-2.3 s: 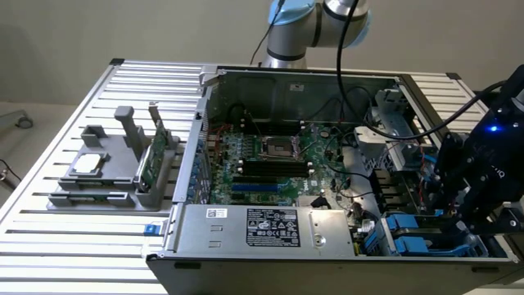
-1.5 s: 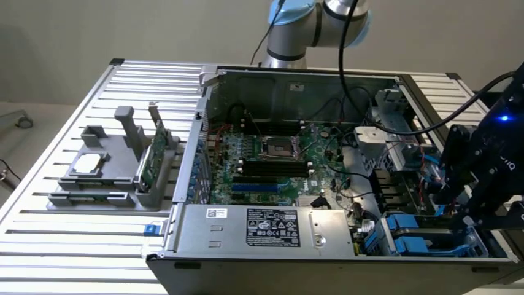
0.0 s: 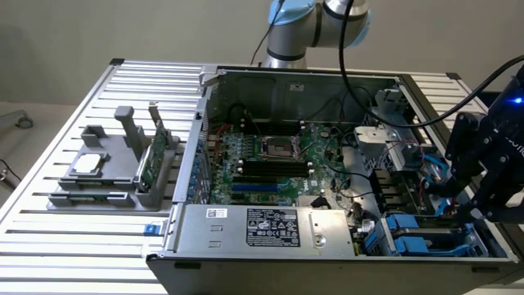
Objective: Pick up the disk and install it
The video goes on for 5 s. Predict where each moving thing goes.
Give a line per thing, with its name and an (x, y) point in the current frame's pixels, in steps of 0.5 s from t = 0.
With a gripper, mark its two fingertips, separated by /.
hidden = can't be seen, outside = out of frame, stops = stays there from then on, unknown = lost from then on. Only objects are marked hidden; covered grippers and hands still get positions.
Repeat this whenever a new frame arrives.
gripper: (456, 222)/(444, 199) (453, 221)/(440, 198) (445, 220)/(433, 197) (437, 217)/(426, 194) (429, 206)/(418, 185) (428, 203)/(417, 182) stops

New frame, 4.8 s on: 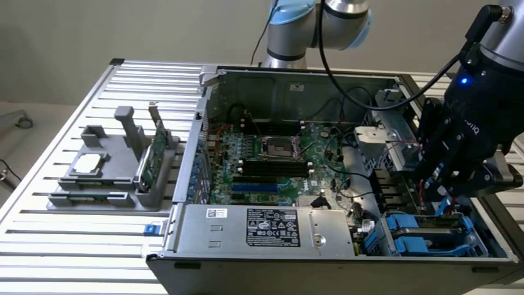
gripper: (428, 202)/(418, 181) (429, 201)/(418, 181) (428, 201)/(419, 182) (426, 197)/(421, 186) (426, 196)/(421, 186) (426, 195)/(421, 186) (425, 193)/(422, 188) (424, 193)/(422, 189) (424, 193)/(422, 190) (424, 196)/(422, 192) (425, 202)/(423, 198)

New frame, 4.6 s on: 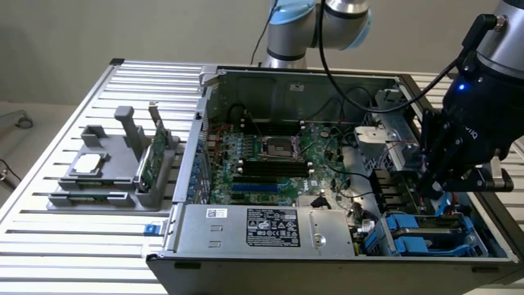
gripper: (424, 197)/(422, 193) (425, 203)/(423, 199) (425, 206)/(423, 202) (425, 211)/(423, 207) (425, 215)/(423, 211) (424, 219)/(422, 215) stops

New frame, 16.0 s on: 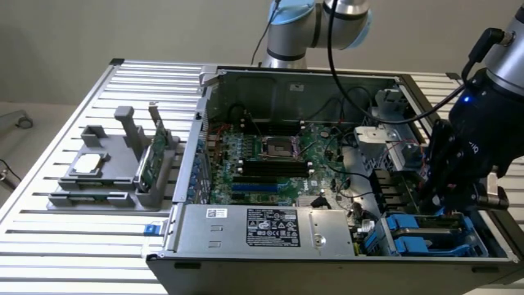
gripper: (425, 212)/(422, 203) (426, 211)/(422, 200) (428, 209)/(424, 195) (429, 208)/(424, 193) (429, 207)/(424, 193) (429, 207)/(424, 192) (428, 203)/(424, 194) (427, 200)/(425, 195) (427, 199)/(425, 195) (426, 202)/(425, 198) (427, 206)/(425, 202)

